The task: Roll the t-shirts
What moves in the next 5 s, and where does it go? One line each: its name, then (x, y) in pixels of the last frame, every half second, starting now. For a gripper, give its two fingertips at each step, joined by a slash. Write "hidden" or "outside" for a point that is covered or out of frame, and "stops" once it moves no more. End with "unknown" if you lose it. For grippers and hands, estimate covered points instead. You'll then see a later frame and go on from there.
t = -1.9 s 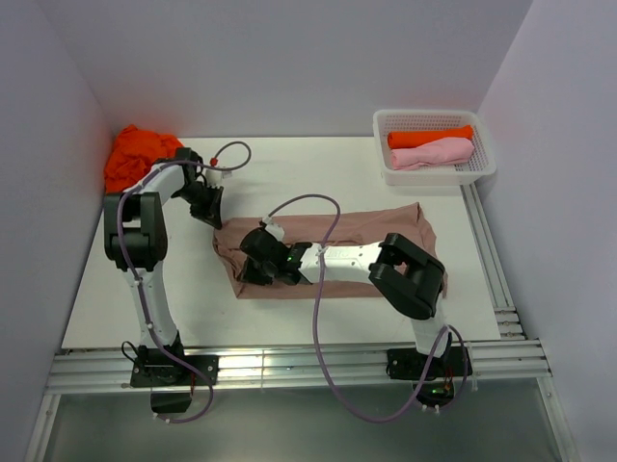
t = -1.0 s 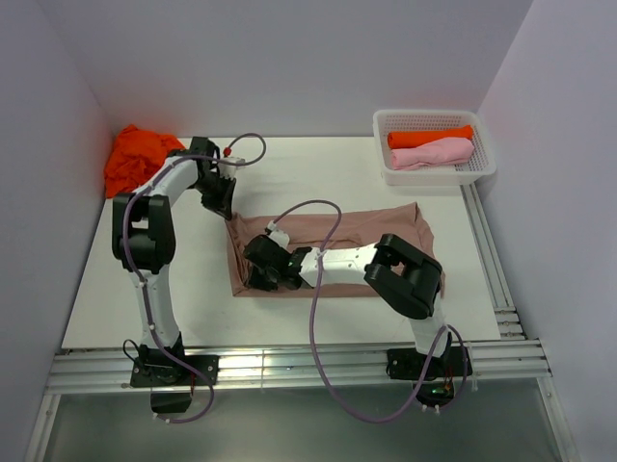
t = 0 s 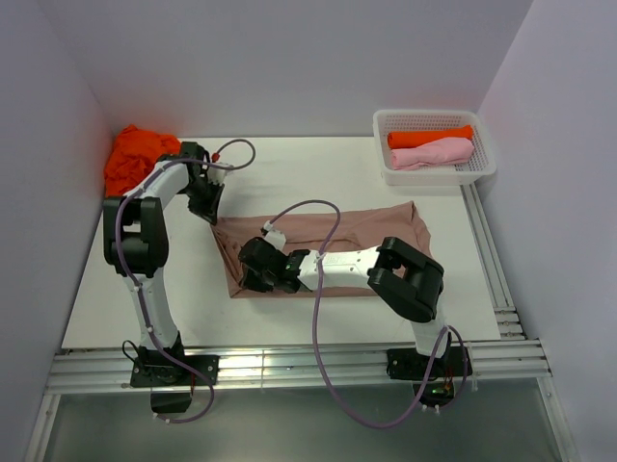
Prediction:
robot's left gripper: (215, 223)/(215, 223) (218, 220)/(219, 220) (225, 216)/(228, 217) (229, 216)/(230, 216) (231, 215)/(232, 215) (227, 203)/(234, 205) (206, 189)/(214, 190) (195, 196)/(203, 196) (199, 211)/(206, 211) (203, 218)/(209, 218) (211, 219)/(220, 219)
robot's right gripper: (242, 284)/(242, 284) (245, 287)/(245, 287) (248, 288)/(254, 290) (226, 247)/(238, 248) (223, 241)/(242, 238) (212, 230)/(234, 225) (210, 231)/(230, 225) (218, 232)/(227, 229) (227, 233)/(227, 233) (237, 231)/(237, 231) (244, 230)/(244, 230)

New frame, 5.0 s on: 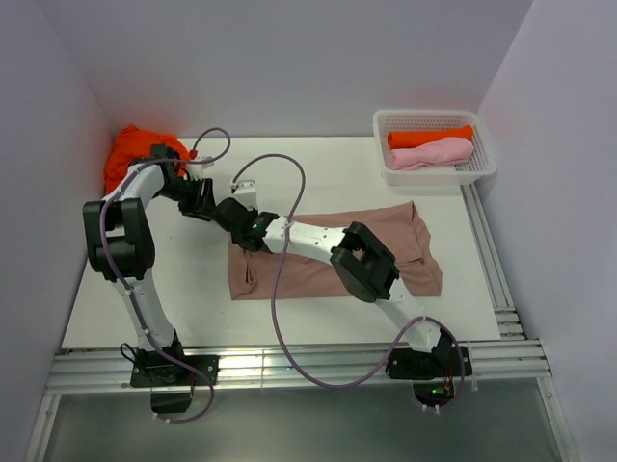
robot's left gripper: (211, 219)/(220, 219) (229, 224)/(238, 224) (238, 223)/(242, 223) stops
robot's right gripper: (245, 230)/(245, 230) (254, 234)/(254, 234) (252, 234)/(263, 234) (251, 258)/(264, 258) (242, 276)/(256, 276) (243, 280)/(257, 280) (251, 283)/(251, 283) (254, 291)/(254, 291) (254, 293)/(264, 294) (231, 273)/(247, 274) (229, 279)/(244, 279)

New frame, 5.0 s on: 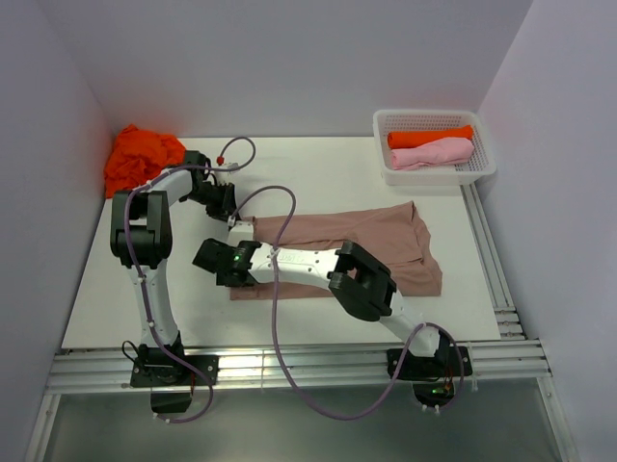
dusty pink folded t-shirt: (335, 254) (334, 254) (332, 255) (327, 257) (322, 258) stops
robot's left gripper: (240, 223)/(242, 223) (240, 223)/(241, 223) (241, 223)/(241, 223) (226, 226)/(226, 226) stops
robot's right gripper: (228, 278)/(243, 278) (228, 287)/(244, 287) (237, 292)/(238, 292) (225, 297)/(225, 297) (222, 298)/(222, 298) (201, 274)/(214, 275) (220, 259)/(233, 260) (219, 259)/(232, 259) (211, 258)/(225, 258) (212, 265)/(226, 265) (222, 268)/(222, 268)

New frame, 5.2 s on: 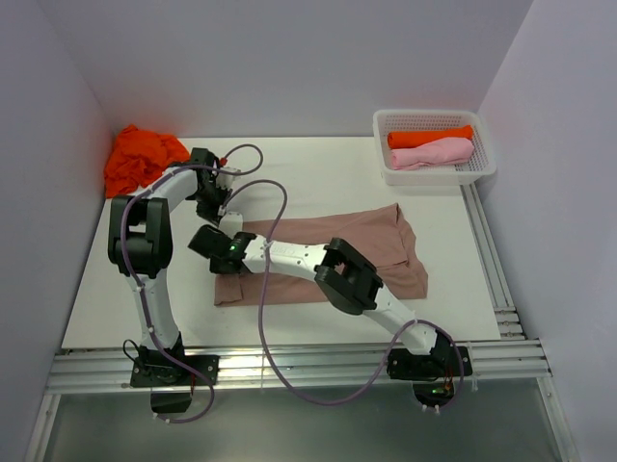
robot's left gripper: (222, 226)/(222, 226) (220, 223)/(224, 224) (220, 216)/(230, 220) (212, 221)/(222, 224) (217, 235)/(227, 238) (225, 236)/(234, 238) (231, 237)/(240, 239) stops
robot's right gripper: (222, 268)/(222, 268) (223, 267)/(223, 267) (222, 263)/(222, 263) (233, 262)/(233, 262) (239, 264)/(239, 264) (242, 263)/(242, 263) (246, 264)/(246, 264) (246, 262)/(253, 264) (237, 261)/(251, 265) (236, 281)/(250, 284) (239, 286)/(239, 286)

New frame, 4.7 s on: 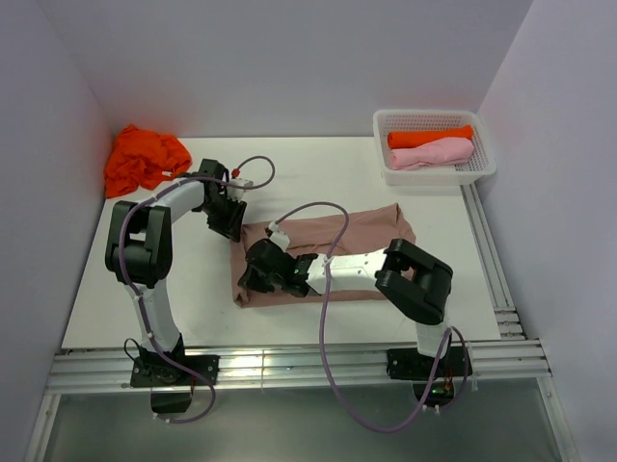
robot's left gripper: (231, 237)/(239, 240) (231, 237)/(239, 240) (231, 237)/(239, 240) (231, 237)/(239, 240) (231, 237)/(239, 240) (231, 237)/(239, 240) (231, 237)/(239, 240) (231, 237)/(239, 240) (231, 237)/(239, 240) (229, 236)/(240, 240) (228, 215)/(241, 220)
robot's right gripper: (240, 283)/(241, 283) (238, 292)/(238, 292) (238, 295)/(239, 296) (237, 299)/(243, 301) (243, 304)/(245, 305) (242, 304)/(252, 305) (214, 262)/(223, 263) (227, 257)/(236, 257) (228, 259)/(240, 260) (230, 265)/(243, 265) (237, 268)/(242, 268)

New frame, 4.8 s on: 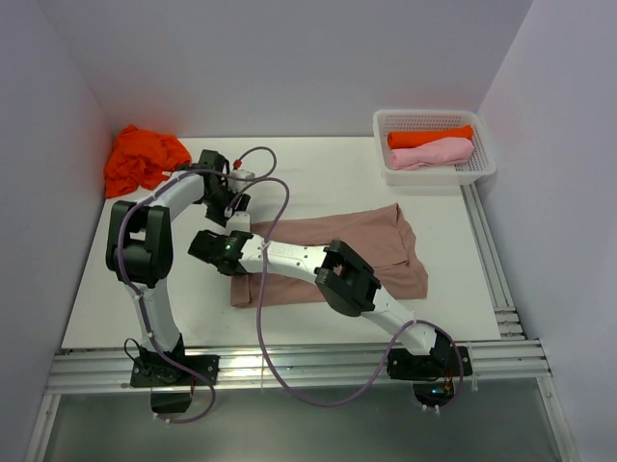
dusty pink folded t-shirt: (327, 258) (320, 258) (314, 259) (316, 260) (316, 260) stops
robot's left gripper: (228, 227)/(241, 232) (213, 207)/(225, 210) (206, 233)/(218, 236) (220, 243)/(231, 244) (229, 243)/(232, 244) (229, 243)/(232, 244) (229, 243)/(232, 244) (228, 242)/(232, 243) (229, 223)/(240, 226) (222, 246)/(233, 248) (234, 251)/(243, 253)
robot's right gripper: (235, 268)/(245, 267) (229, 271)/(233, 272) (222, 270)/(224, 271) (224, 270)/(226, 271) (224, 262)/(235, 268) (224, 272)/(238, 275) (219, 289)/(236, 291) (230, 297)/(234, 298) (234, 299)/(235, 299) stops

